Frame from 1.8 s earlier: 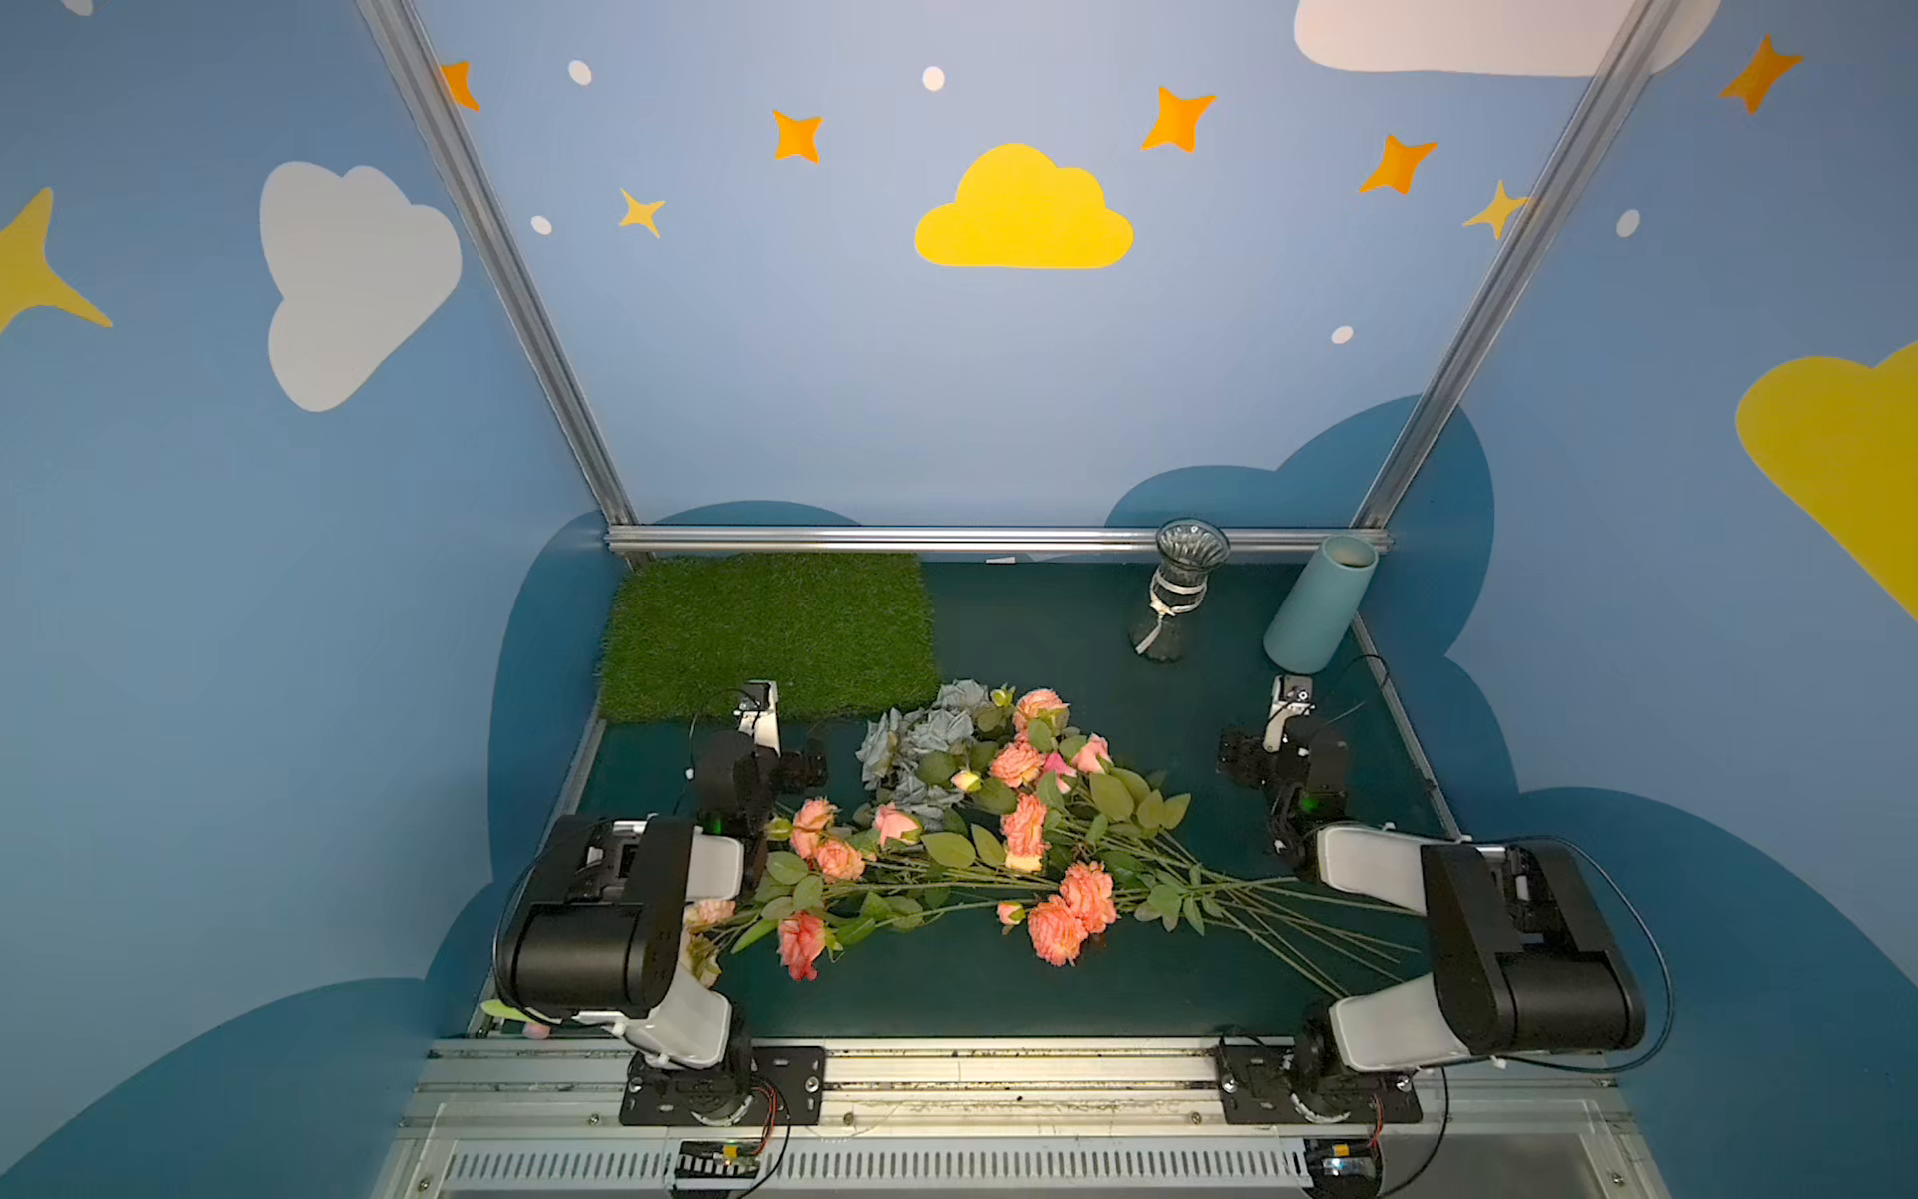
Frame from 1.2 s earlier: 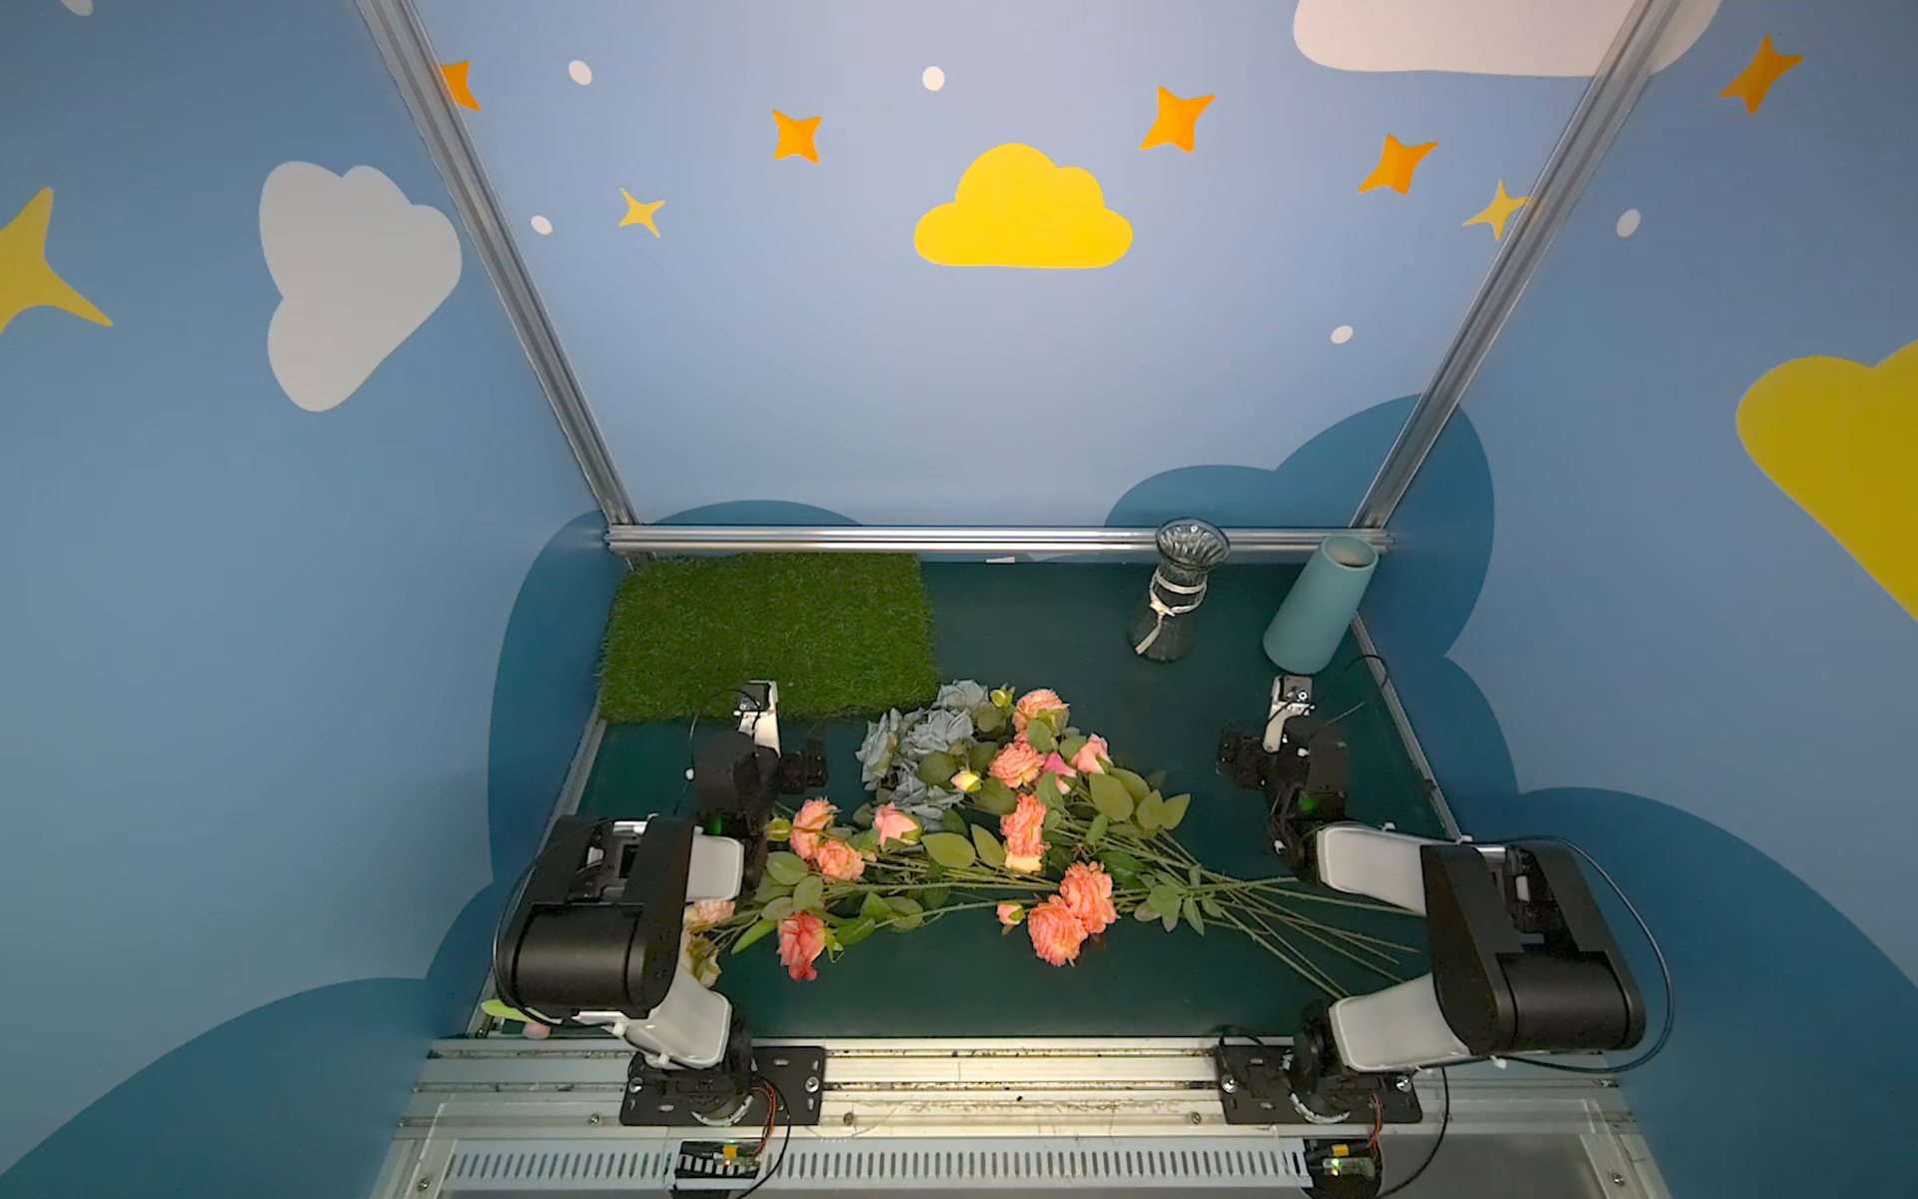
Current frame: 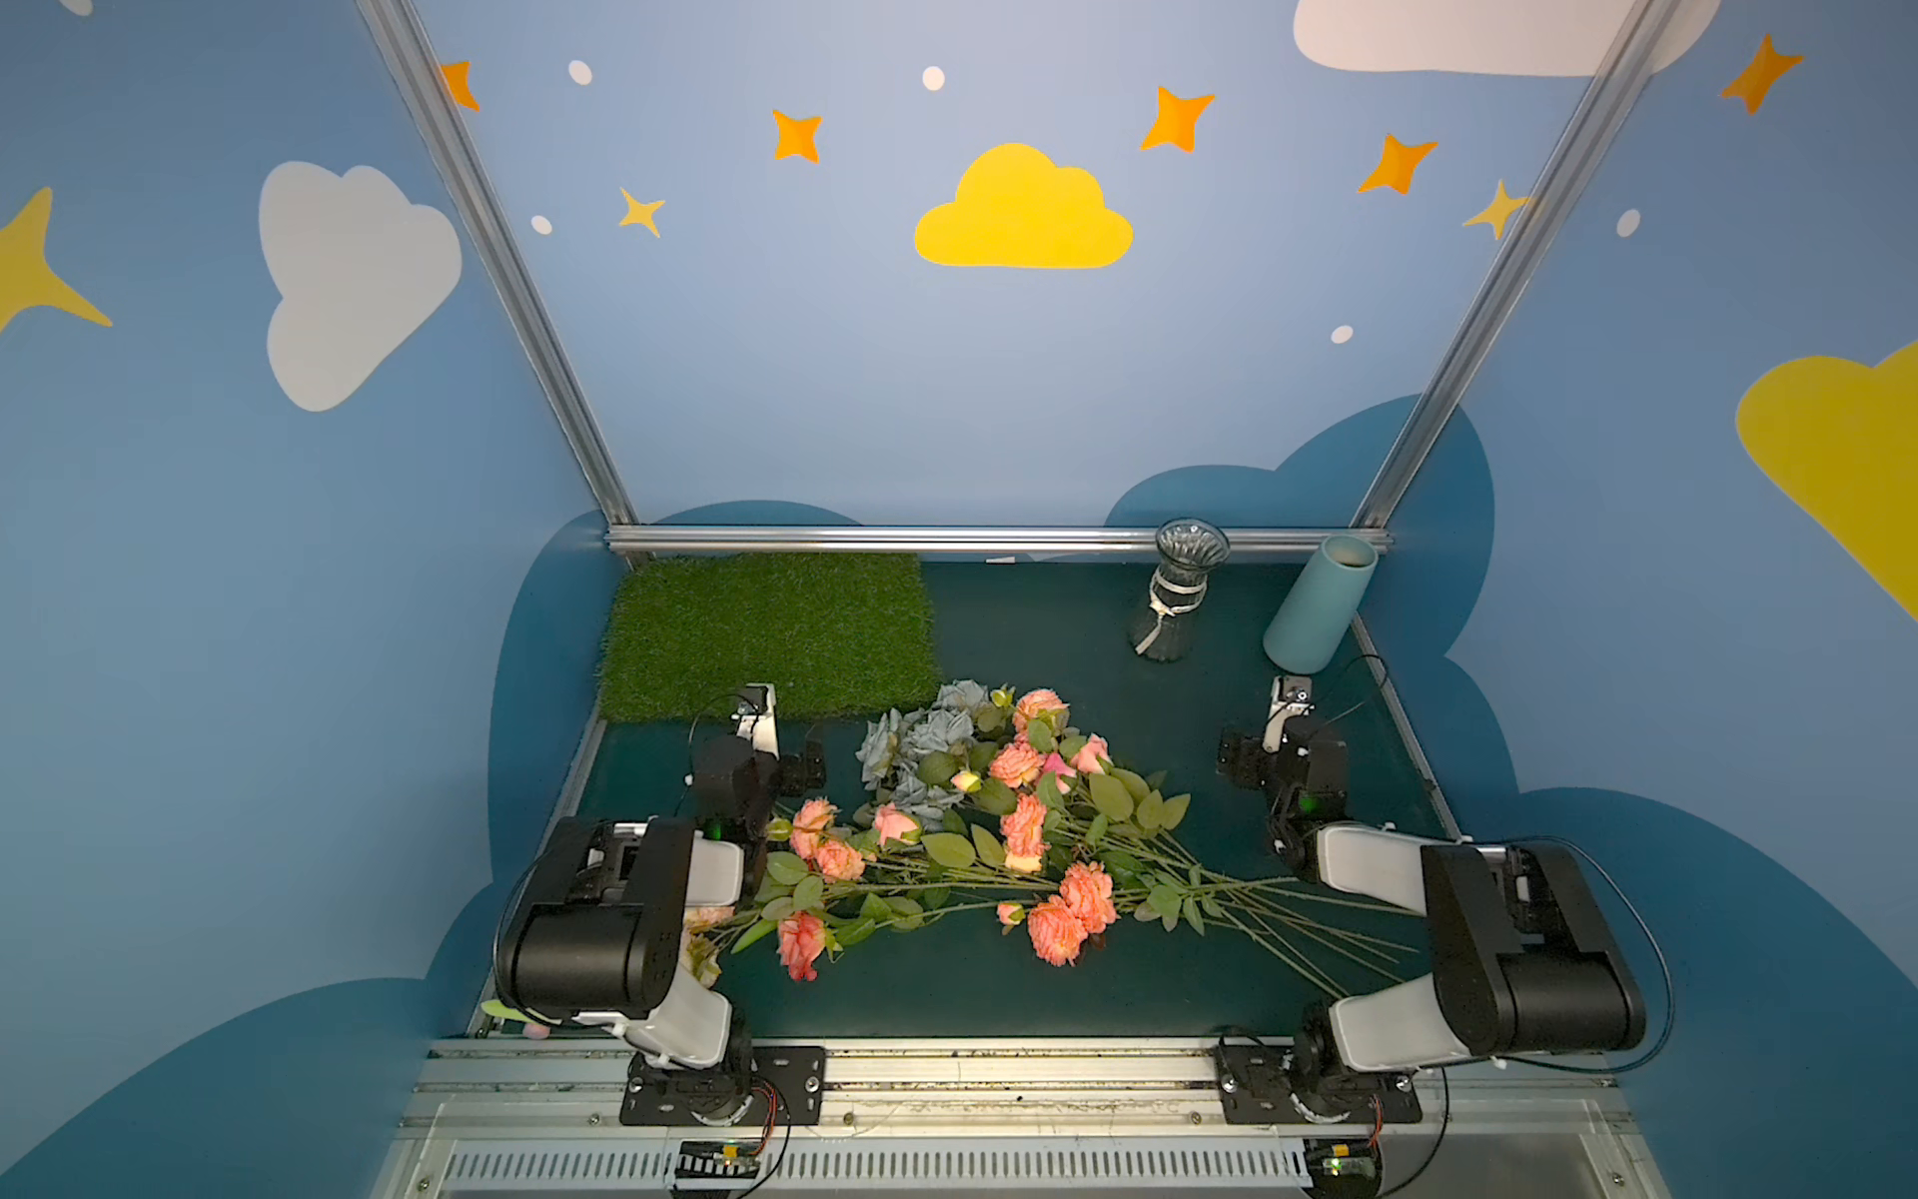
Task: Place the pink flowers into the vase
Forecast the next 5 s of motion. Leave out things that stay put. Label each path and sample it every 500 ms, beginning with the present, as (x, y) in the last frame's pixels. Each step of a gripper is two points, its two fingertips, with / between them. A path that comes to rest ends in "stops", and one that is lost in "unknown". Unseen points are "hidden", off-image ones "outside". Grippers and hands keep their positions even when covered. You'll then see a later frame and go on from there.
left gripper: (824, 755)/(824, 779) (801, 690)/(819, 724) (784, 647)/(816, 687) (796, 669)/(823, 707) (838, 676)/(857, 715) (892, 695)/(897, 728) stops
right gripper: (1220, 746)/(1220, 770) (1243, 701)/(1230, 735) (1265, 668)/(1240, 710) (1263, 679)/(1238, 721) (1210, 692)/(1197, 737) (1155, 712)/(1155, 760) (1157, 720)/(1158, 767) (1158, 737)/(1164, 781) (1160, 755)/(1170, 795) (1125, 781)/(1145, 820) (1082, 809)/(1112, 848)

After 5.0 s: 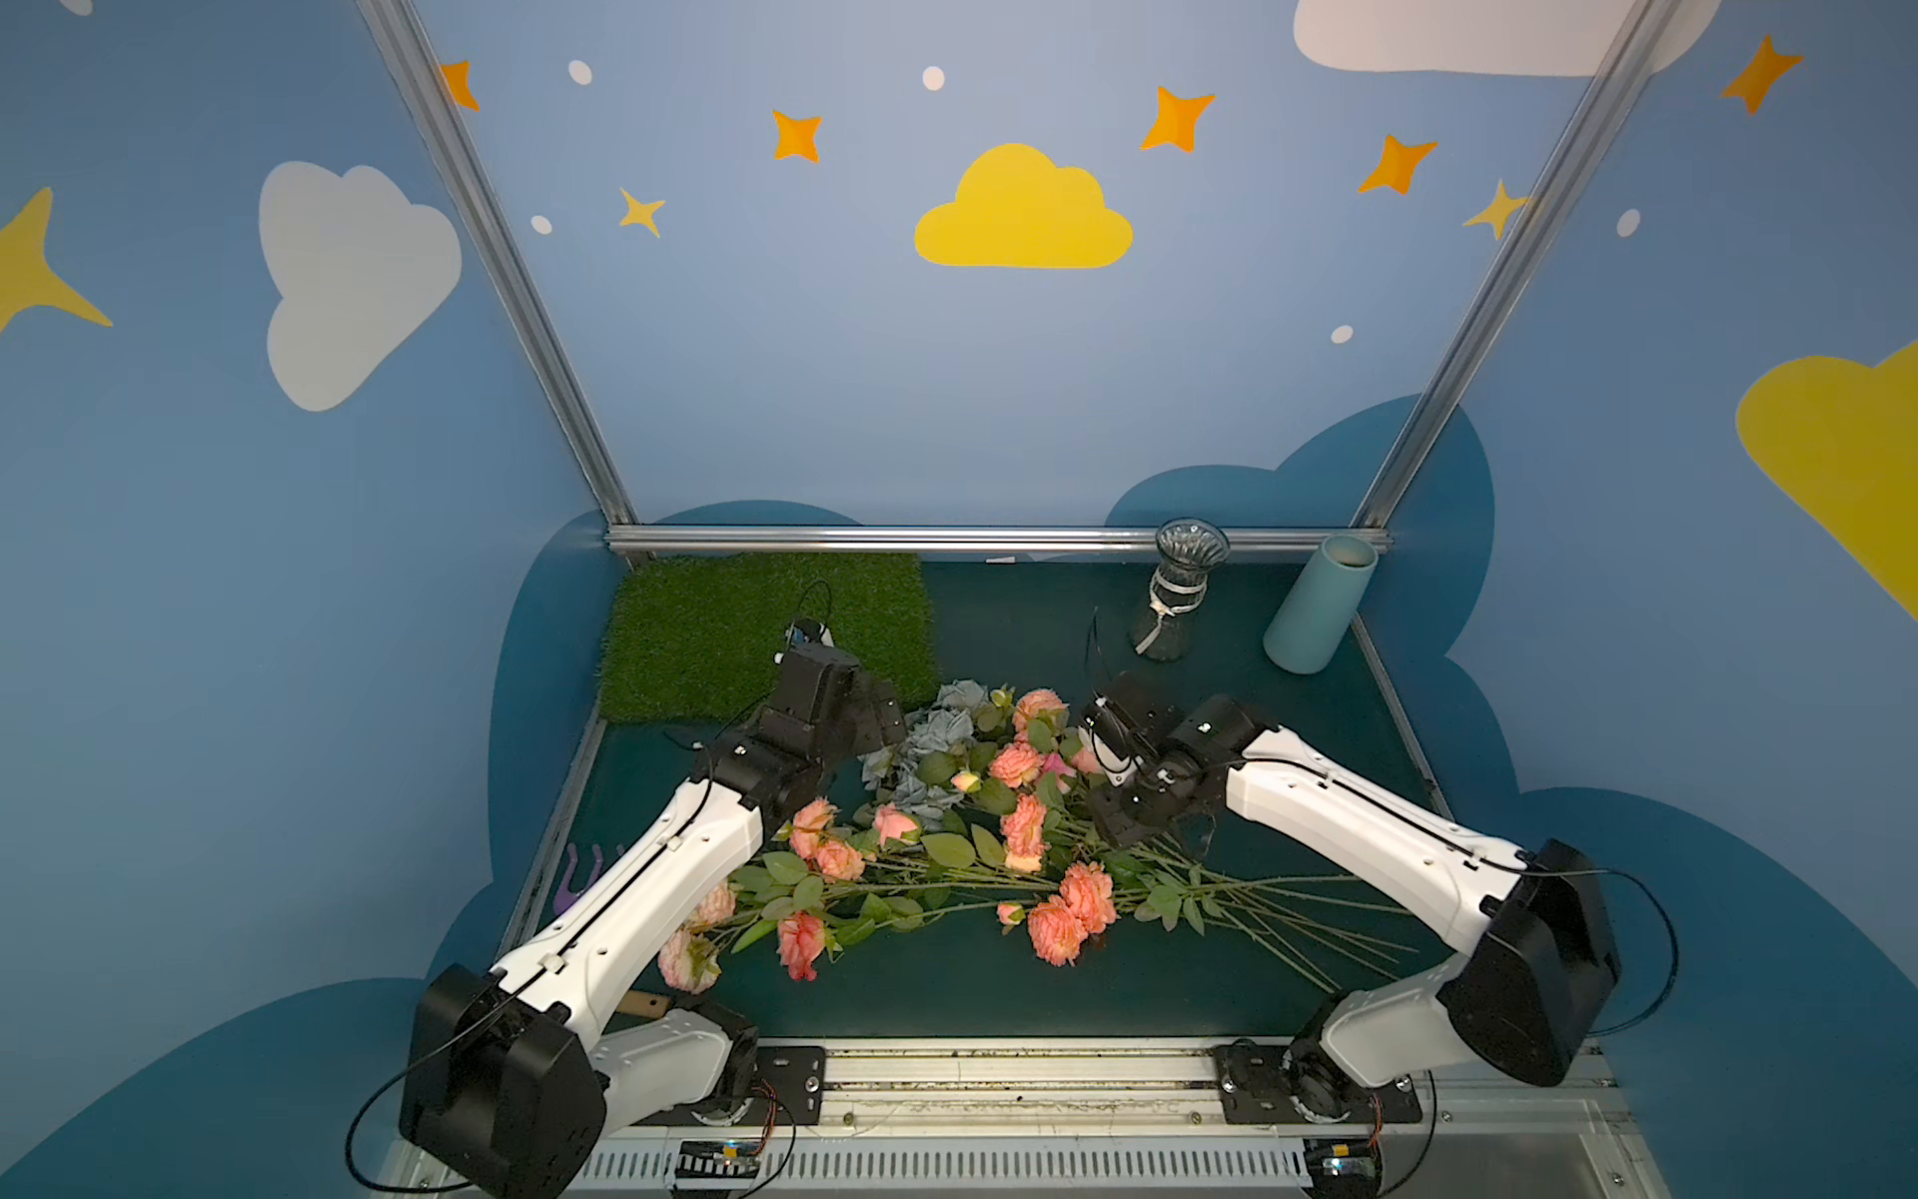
pink flower stem with two blooms and a bud: (1133, 905) (1133, 905) (1133, 905) (1133, 905) (1133, 905) (1133, 905) (1137, 916) (1149, 951) (1128, 901) (1115, 833) (1115, 734)
left gripper: (899, 704)/(902, 740) (917, 698)/(920, 735) (937, 697)/(939, 737) (949, 707)/(949, 752) (948, 705)/(948, 750) (946, 704)/(946, 749) (944, 704)/(944, 749) (944, 705)/(944, 750) (958, 693)/(959, 739) (1001, 650)/(1004, 698) (1129, 653)/(1130, 701)
right gripper: (1082, 809)/(1112, 848) (1178, 814)/(1190, 855) (1257, 823)/(1263, 867) (1265, 840)/(1295, 888) (1277, 848)/(1310, 896) (1284, 855)/(1310, 895) (1286, 861)/(1302, 887) (1288, 858)/(1296, 870) (1296, 830)/(1299, 842) (1292, 794)/(1295, 806) (1282, 692)/(1285, 704)

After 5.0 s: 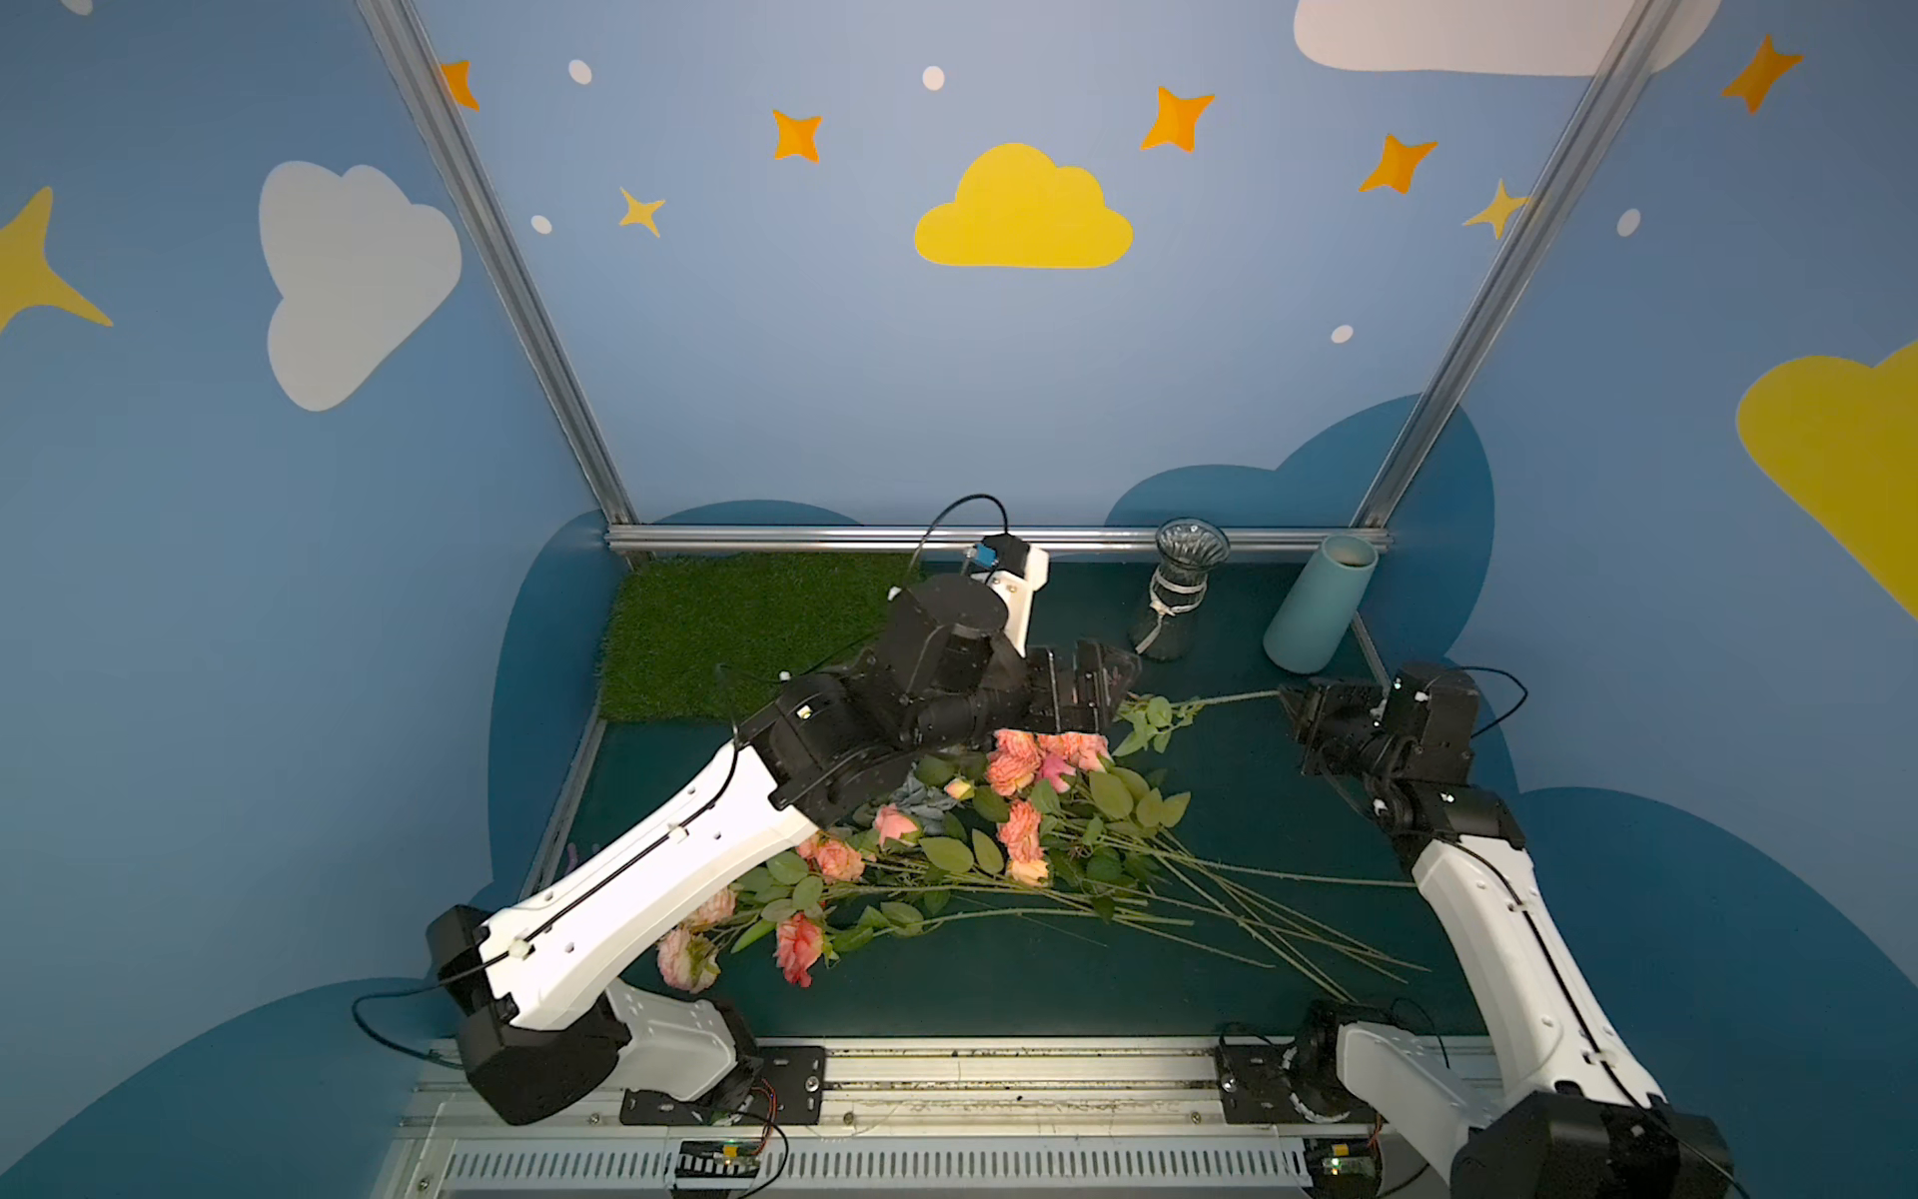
pink flower stem with two blooms and a bud: (1115, 731) (1055, 641) (1019, 611) (1005, 595) (991, 578) (981, 566) (977, 552) (981, 468) (1006, 451) (1046, 464) (1188, 416)
left gripper: (1142, 656)/(1142, 704) (1229, 695)/(1229, 722) (1127, 617)/(1136, 653) (1113, 607)/(1122, 635) (1098, 596)/(1107, 616) (1089, 592)/(1097, 604) (1084, 591)/(1090, 600) (1073, 554)/(1077, 567) (1071, 553)/(1075, 568) (1092, 580)/(1098, 596) (1062, 606)/(1065, 627)
right gripper: (1280, 686)/(1283, 698) (1235, 638)/(1235, 650) (1214, 614)/(1211, 626) (1190, 611)/(1187, 623) (1166, 607)/(1163, 619) (1150, 608)/(1147, 620) (1140, 616)/(1137, 628) (1114, 638)/(1115, 654) (1120, 628)/(1123, 652) (1108, 607)/(1111, 630) (1182, 580)/(1188, 598)

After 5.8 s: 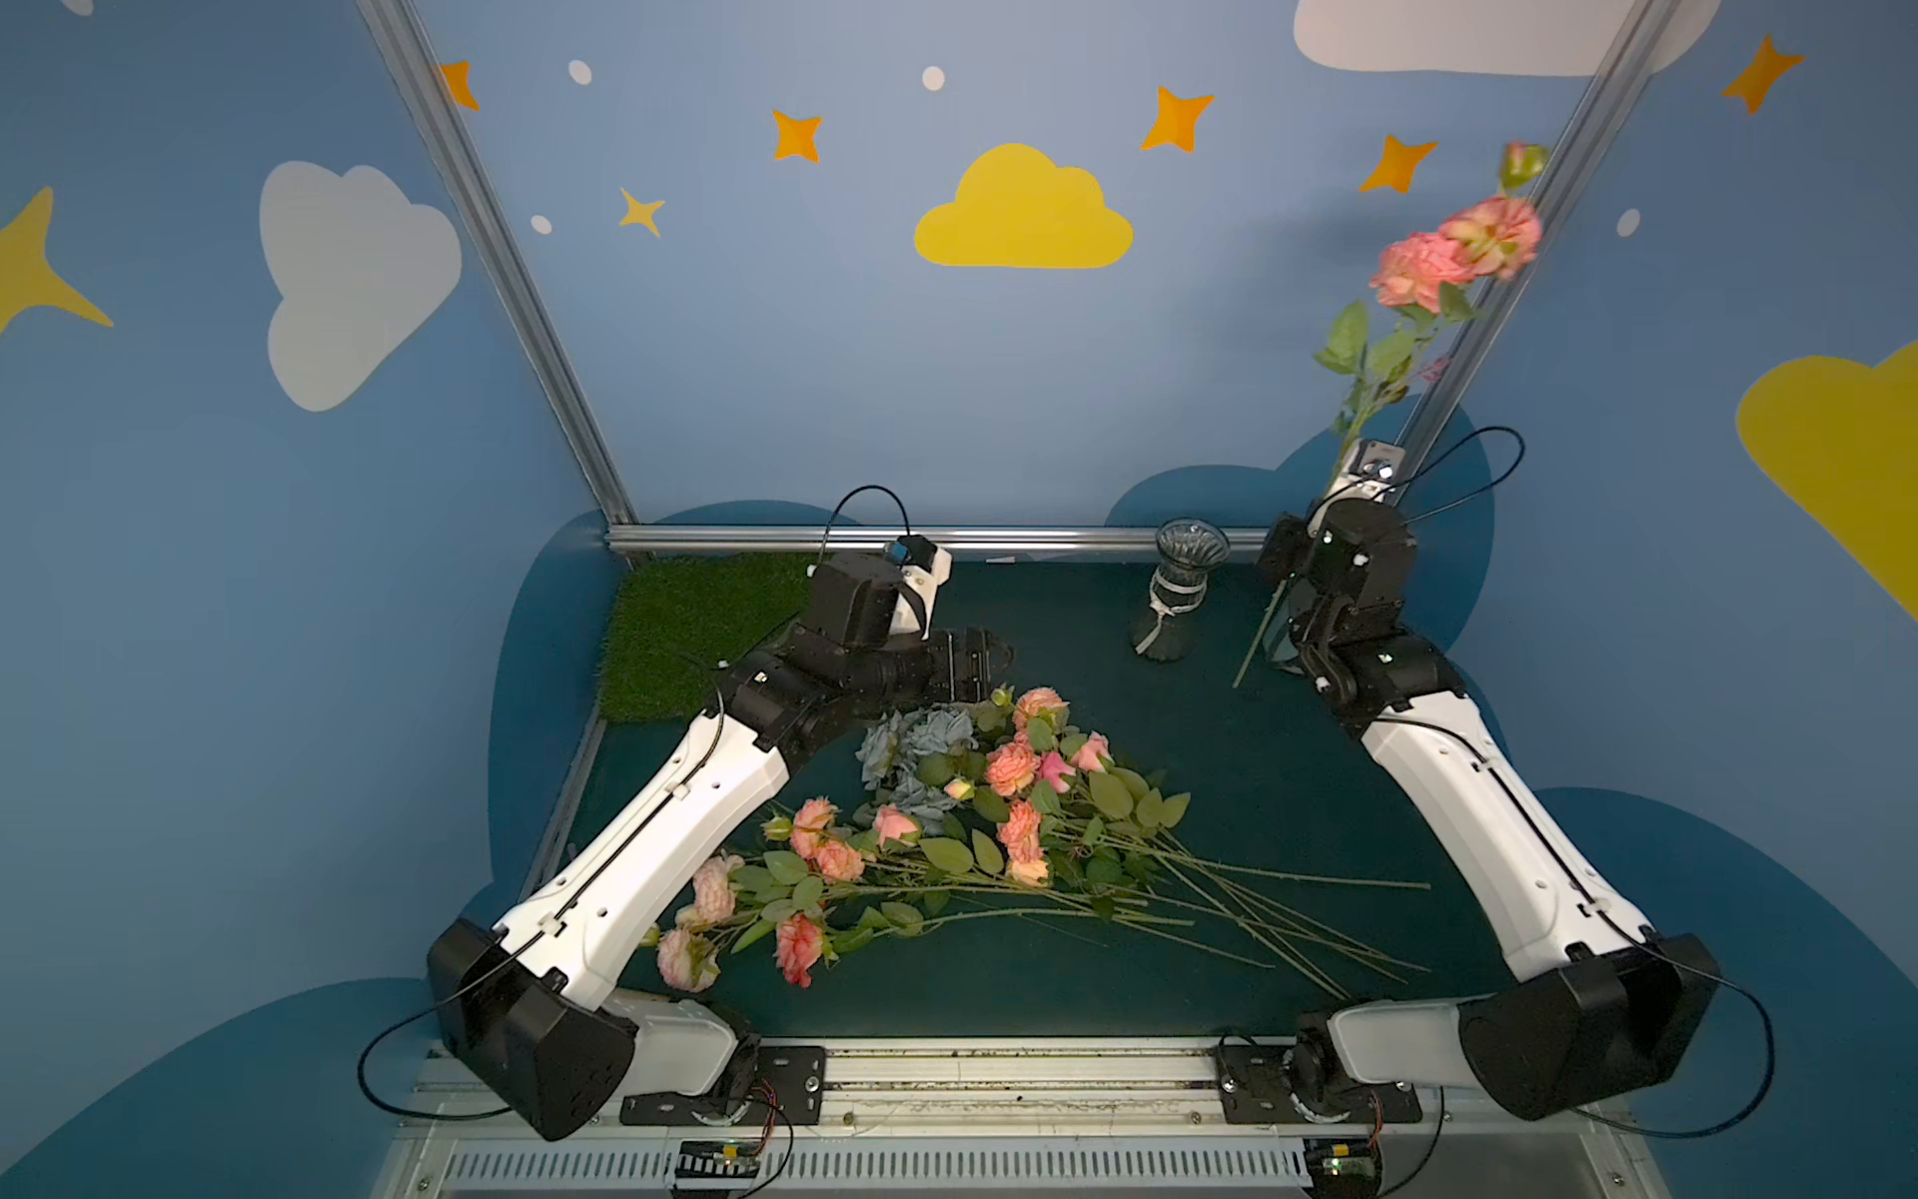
pink flower stem with two blooms and a bud: (1406, 342) (1544, 218) (1517, 217) (1418, 264) (1450, 282) (1450, 312) (1438, 359) (1435, 382) (1435, 400) (1451, 415) (1476, 428)
right gripper: (1295, 540)/(1307, 549) (1358, 459)/(1370, 468) (1362, 451)/(1374, 459) (1340, 480)/(1352, 486) (1352, 486)/(1364, 492) (1355, 495)/(1367, 501) (1352, 513)/(1364, 519) (1349, 522)/(1364, 529) (1344, 528)/(1364, 537) (1329, 535)/(1357, 545) (1306, 543)/(1345, 554)

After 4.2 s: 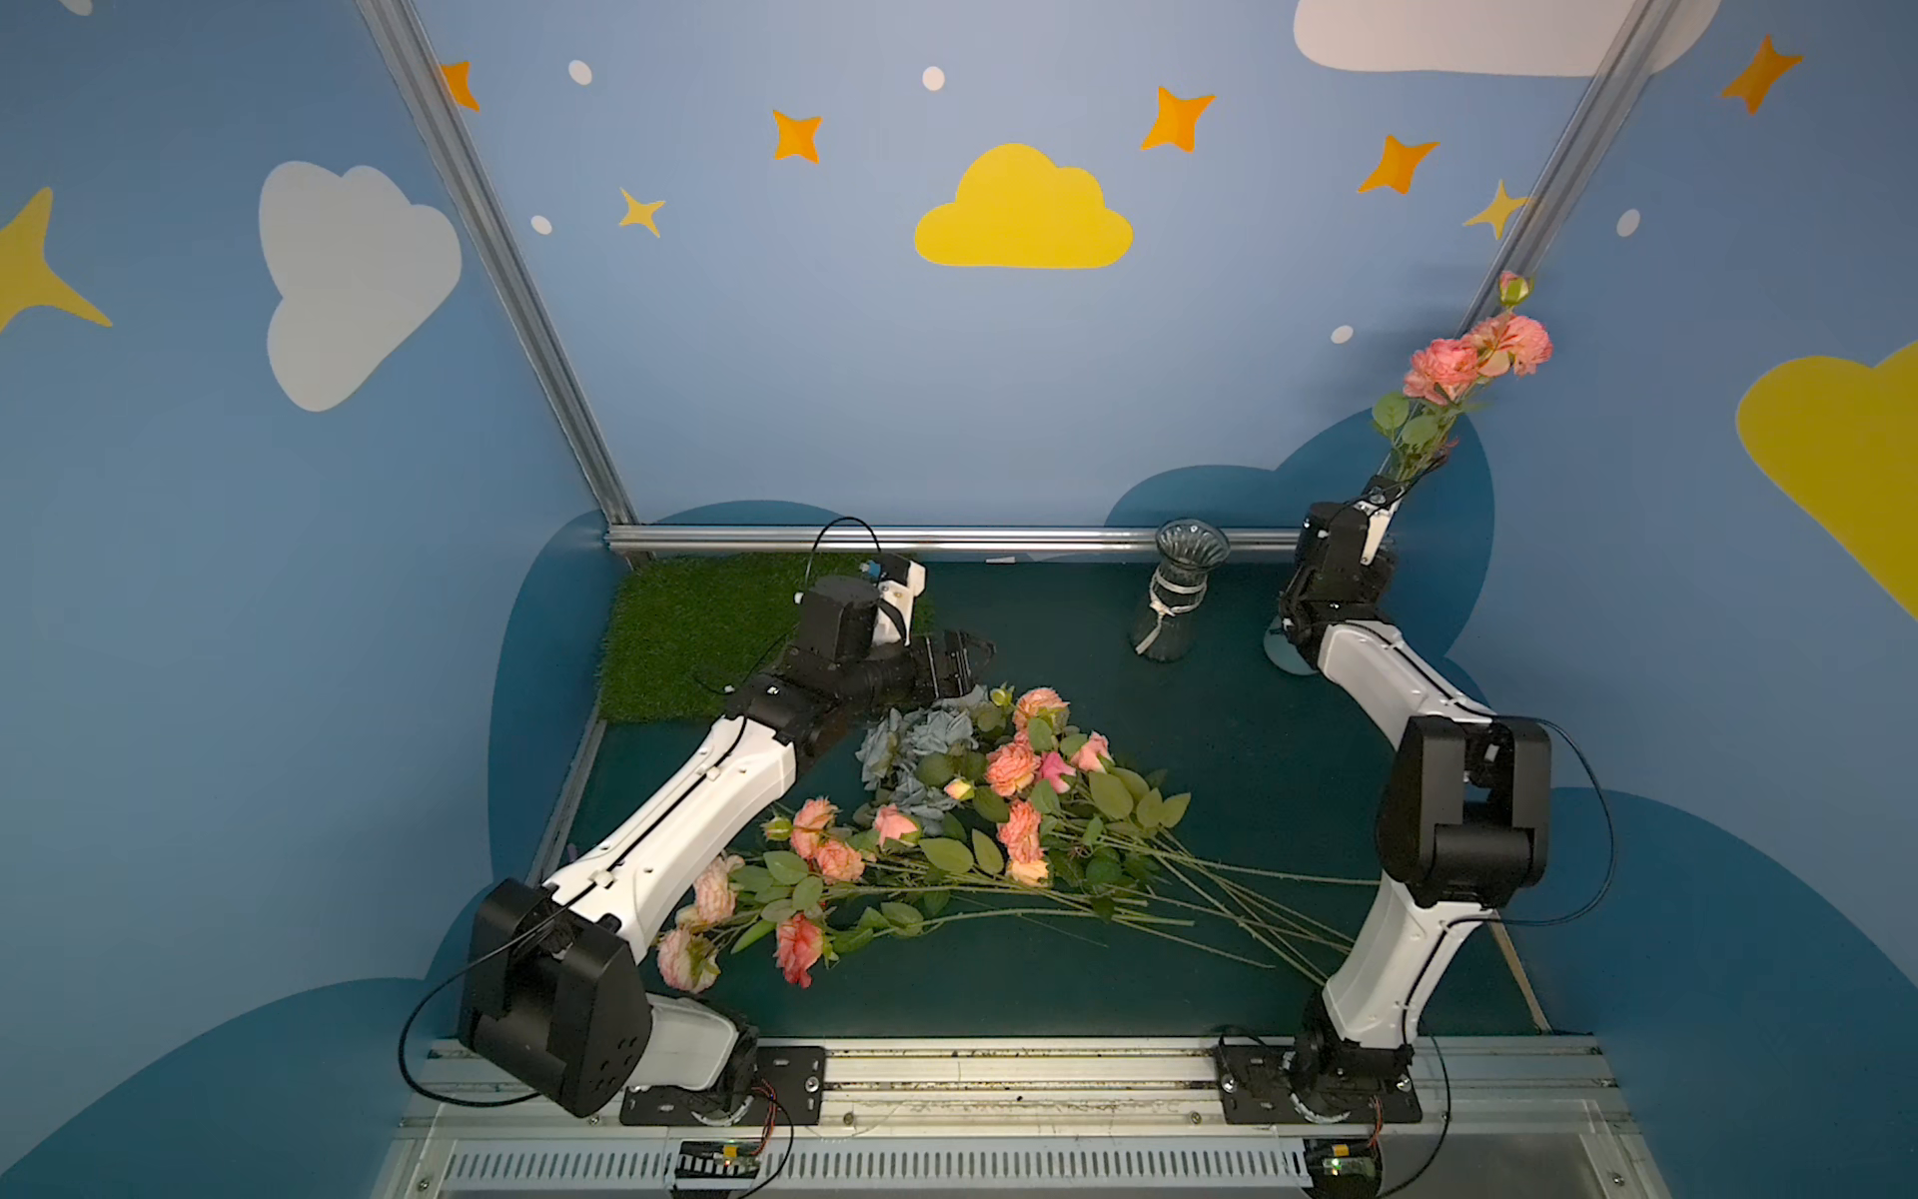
pink flower stem with two blooms and a bud: (1435, 408) (1461, 420) (1486, 433) stops
left gripper: (995, 641)/(995, 671) (1004, 646)/(1004, 676) (1013, 651)/(1013, 681) (1020, 695)/(1019, 728) (1036, 822)/(1030, 856) (1023, 909)/(1019, 945) (1009, 933)/(1009, 972) (1012, 924)/(1012, 961) (1019, 920)/(1022, 945) (1015, 940)/(1018, 956) (1014, 960)/(1016, 972)
right gripper: (1343, 531)/(1364, 540) (1320, 539)/(1352, 549) (1296, 547)/(1340, 558) (1262, 576)/(1281, 604) (1228, 655)/(1220, 702) (1213, 714)/(1208, 762) (1204, 735)/(1203, 783) stops

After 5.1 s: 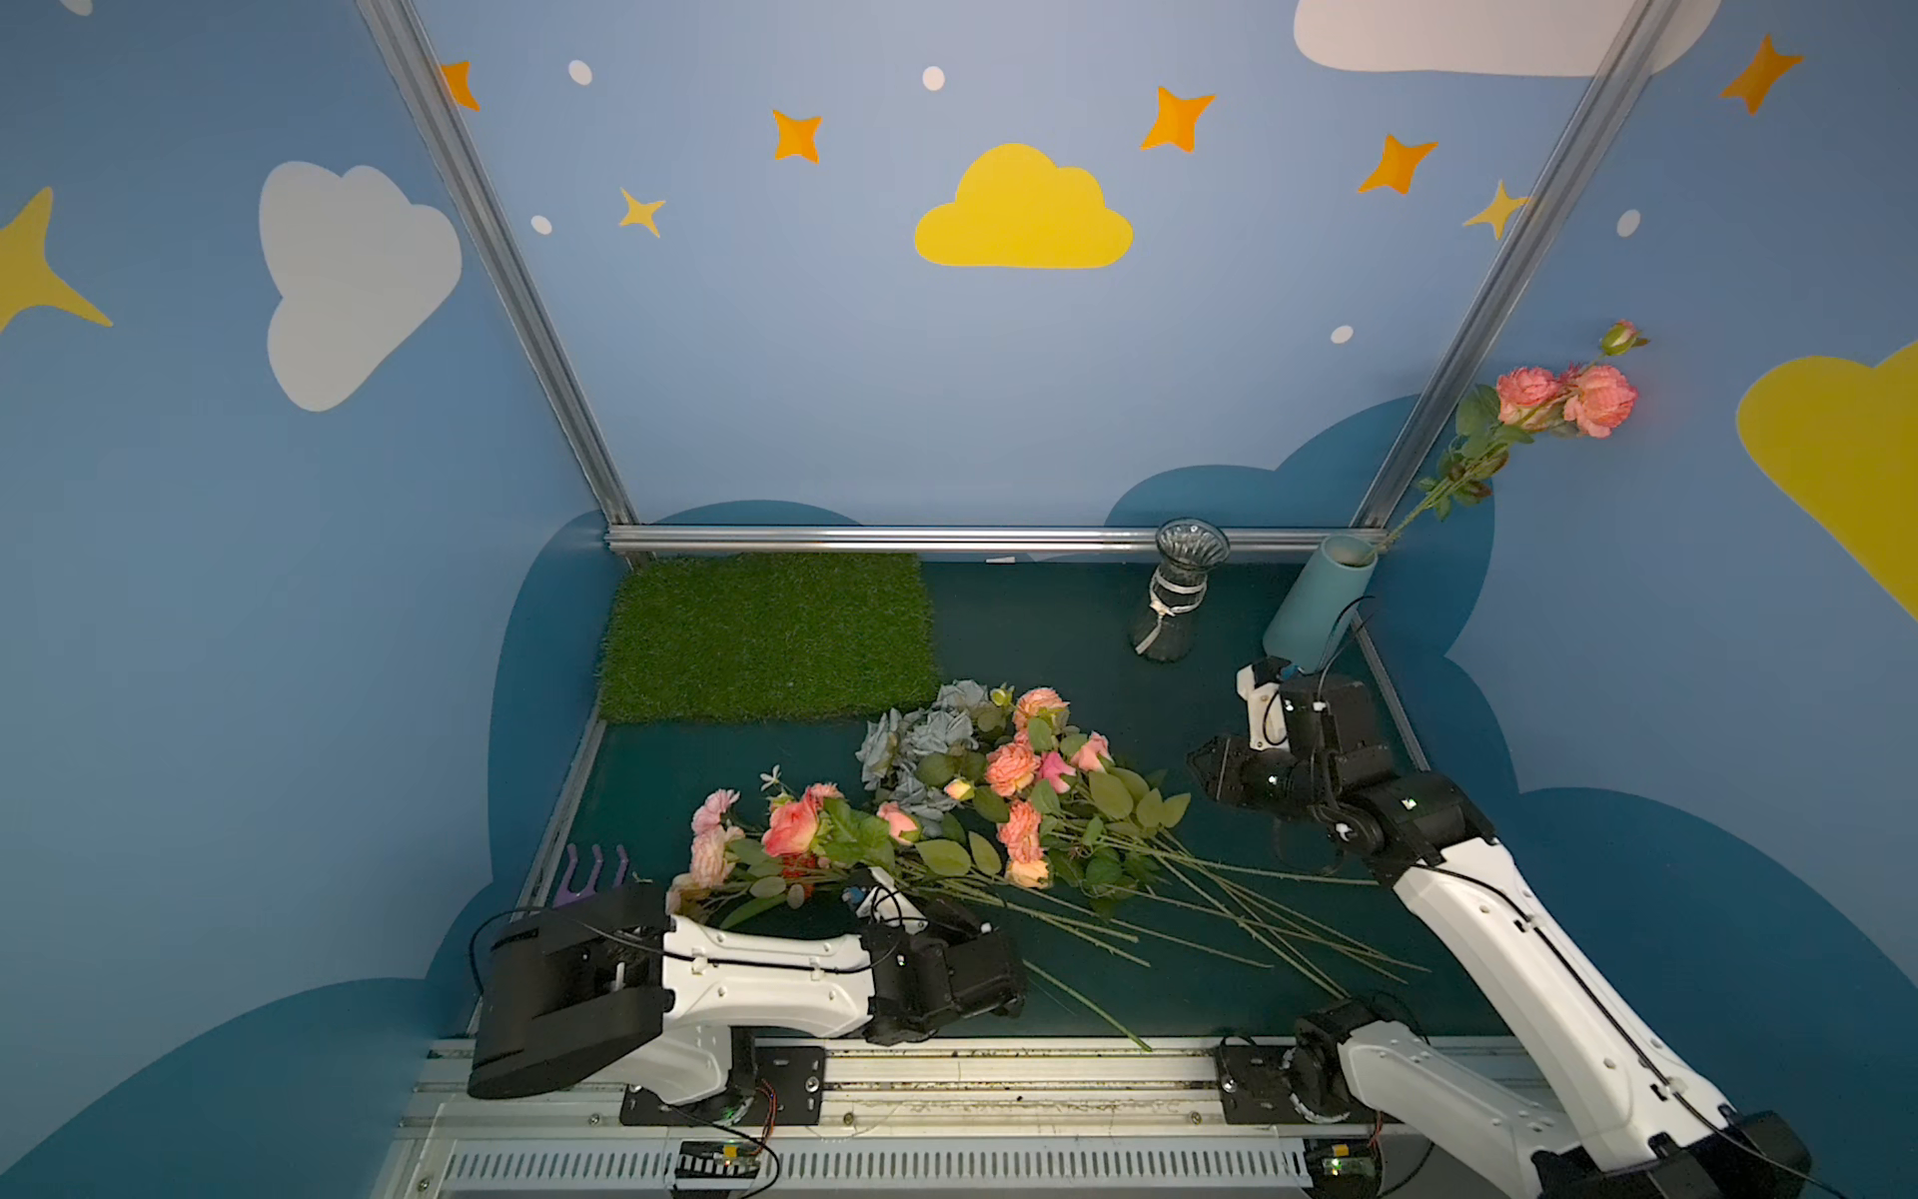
single pink rose with leafy stem: (893, 881) (896, 836) (917, 659) (968, 552) (991, 500) (1029, 528) (1048, 543) (1052, 536) (1139, 441) (1226, 346) (1307, 258)
left gripper: (1016, 962)/(1019, 974) (1043, 932)/(1046, 944) (1022, 806)/(1025, 818) (1016, 665)/(1017, 677) (1007, 596)/(1007, 607) (1038, 622)/(1038, 632) (1055, 635)/(1055, 644) (1052, 636)/(1052, 646) (1012, 643)/(1015, 662) (972, 650)/(978, 678) (935, 656)/(944, 692)
right gripper: (1193, 743)/(1193, 791) (1187, 743)/(1187, 791) (1169, 740)/(1169, 788) (1139, 682)/(1141, 722) (1104, 652)/(1108, 686) (1080, 657)/(1089, 684) (1062, 665)/(1071, 685) (1056, 673)/(1060, 685) (1124, 604)/(1131, 615) (1192, 535)/(1202, 545) (1256, 471)/(1268, 480)

